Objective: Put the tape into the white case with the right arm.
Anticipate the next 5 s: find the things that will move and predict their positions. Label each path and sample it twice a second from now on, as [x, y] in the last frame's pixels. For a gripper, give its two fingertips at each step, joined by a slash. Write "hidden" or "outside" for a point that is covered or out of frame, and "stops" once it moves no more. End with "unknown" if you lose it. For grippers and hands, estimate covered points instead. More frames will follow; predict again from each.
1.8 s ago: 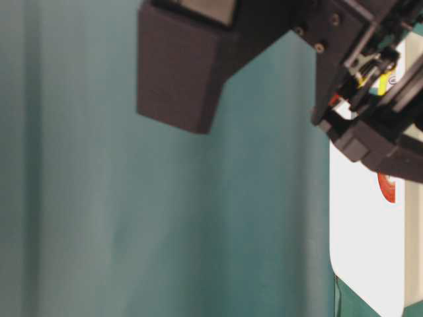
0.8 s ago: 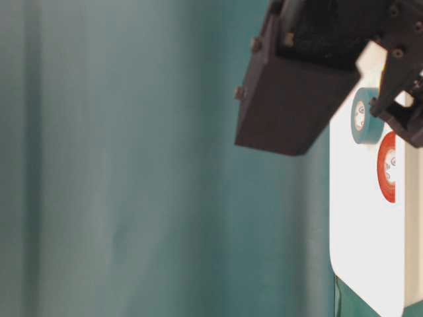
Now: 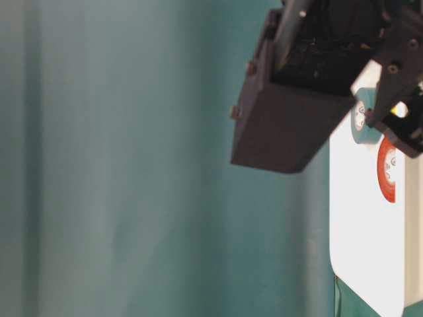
blue tape roll: hidden hidden hidden hidden [327, 181] [324, 178] [342, 190] [374, 211] stops
robot's right gripper: outside outside outside [394, 181]/[387, 181] [336, 179]/[332, 178] [326, 177]/[323, 175] [336, 181]/[317, 171] [347, 174]/[322, 163] [355, 92]/[328, 91] outside/[331, 9] outside

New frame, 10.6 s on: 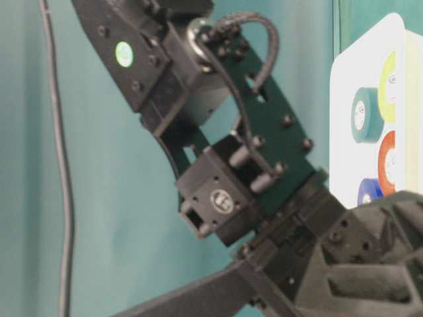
black tape roll: hidden hidden [364, 295] [350, 254] [366, 251] [384, 236] stops
robot's right gripper: outside outside [372, 308]/[367, 303] [356, 263]/[353, 259] [360, 264]/[352, 257] [371, 276]/[341, 246] [351, 189]/[322, 170] [348, 73]/[319, 70] outside outside outside

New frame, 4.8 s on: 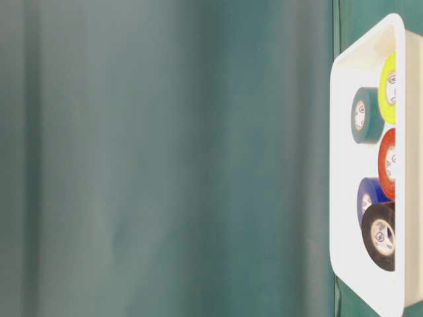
white tape roll: hidden hidden hidden hidden hidden hidden hidden hidden hidden [340, 242] [318, 230]
robot's right gripper: outside outside outside/[400, 76] outside/[412, 199] outside outside outside outside outside [384, 270]/[377, 266] [326, 234]/[322, 231]

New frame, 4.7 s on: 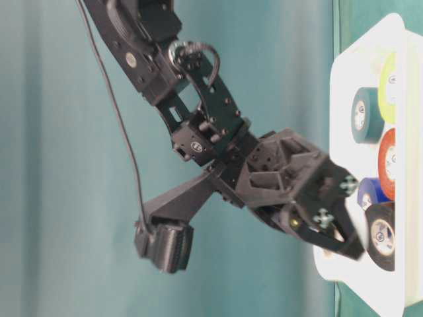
black tape roll: [384, 236] [384, 236] [388, 236] [392, 235] [395, 234] stops
white tape roll: [340, 242] [306, 223] [321, 235] [337, 248] [352, 261] stops
robot's right gripper: [355, 254]/[350, 250] [315, 233]/[312, 229] [314, 228]/[311, 224] [328, 238]/[303, 212] [336, 189]/[309, 168] [340, 81]/[311, 75] outside/[313, 1] outside outside outside outside

